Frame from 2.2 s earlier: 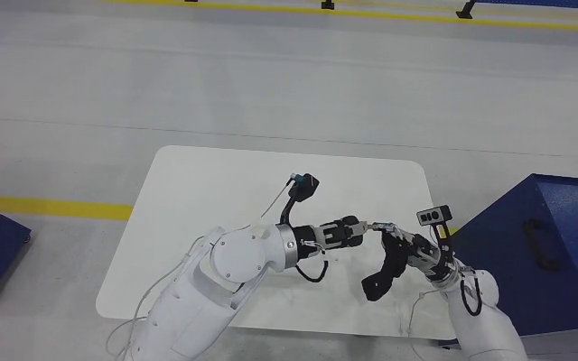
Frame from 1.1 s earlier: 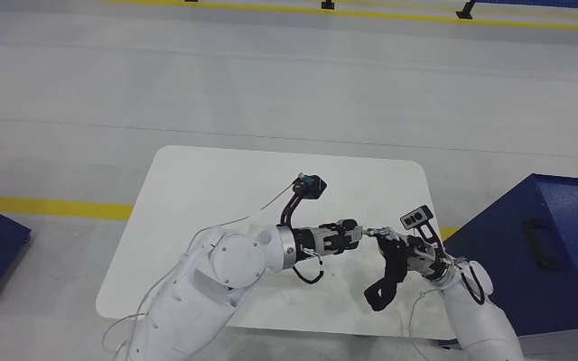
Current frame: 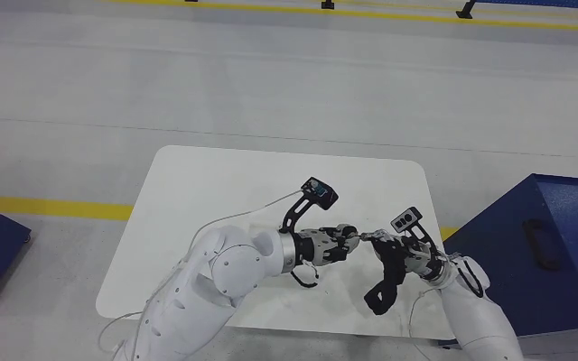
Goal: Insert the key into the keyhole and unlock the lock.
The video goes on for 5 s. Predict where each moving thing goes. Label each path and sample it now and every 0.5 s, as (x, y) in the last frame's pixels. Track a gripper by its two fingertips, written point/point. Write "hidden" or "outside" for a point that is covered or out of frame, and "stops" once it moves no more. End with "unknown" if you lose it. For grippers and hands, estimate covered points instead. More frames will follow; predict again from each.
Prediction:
robot's left gripper: (360, 239)/(361, 240) (359, 238)/(359, 238) (356, 235)/(356, 235) (358, 236)/(359, 237) (358, 235)/(359, 235) (342, 214)/(373, 254) (339, 210)/(381, 251) (334, 214)/(376, 233) (354, 223)/(363, 228) (356, 223)/(357, 223) (358, 227)/(359, 228)

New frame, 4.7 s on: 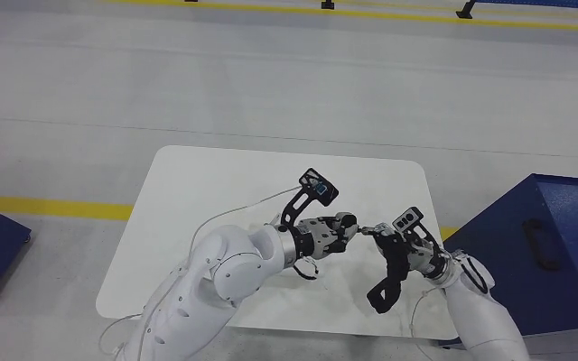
black fabric-covered chain lock: (389, 269) (390, 269) (391, 262) (392, 254) (395, 246) (401, 235) (388, 245) (376, 255) (369, 261) (369, 266) (367, 273)
small silver key: (357, 229) (355, 229) (356, 223) (357, 217) (365, 206) (384, 188) (372, 193) (360, 198) (354, 202) (354, 219) (348, 245)
robot's left gripper: (359, 225)/(359, 225) (355, 224)/(356, 225) (356, 225)/(356, 226) (349, 219)/(358, 229) (320, 188)/(363, 219) (319, 188)/(362, 220) (319, 188)/(362, 220) (337, 214)/(381, 237) (321, 186)/(365, 199) (316, 179)/(360, 195) (316, 179)/(360, 195)
robot's right gripper: (378, 233)/(377, 234) (378, 232)/(376, 234) (377, 233)/(376, 235) (380, 229)/(379, 230) (400, 207)/(399, 207) (417, 198)/(416, 198) (404, 203)/(404, 201) (378, 216)/(379, 215) (386, 208)/(387, 207) (373, 227)/(374, 226) (362, 253)/(362, 252)

